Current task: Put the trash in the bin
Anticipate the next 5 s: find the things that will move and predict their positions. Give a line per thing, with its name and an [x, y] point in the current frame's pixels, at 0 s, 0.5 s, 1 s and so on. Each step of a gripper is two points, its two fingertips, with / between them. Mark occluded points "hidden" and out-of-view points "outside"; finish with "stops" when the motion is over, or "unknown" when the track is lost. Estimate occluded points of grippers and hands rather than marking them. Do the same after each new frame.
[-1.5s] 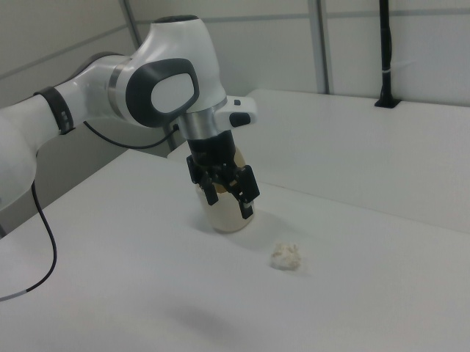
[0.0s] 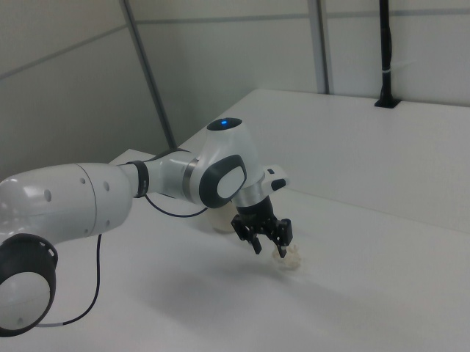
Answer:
crumpled white paper ball: [286, 257] [288, 255] [265, 228] [242, 201] [224, 180] hidden hidden hidden hidden hidden hidden
gripper: [283, 255]/[259, 252] [282, 254]/[276, 253] [274, 228]/[273, 228] [222, 184]/[221, 183] [218, 168]/[207, 167] [241, 182]/[213, 175] [230, 195]/[194, 184] [242, 210]/[207, 198] [255, 212]/[222, 201] stops

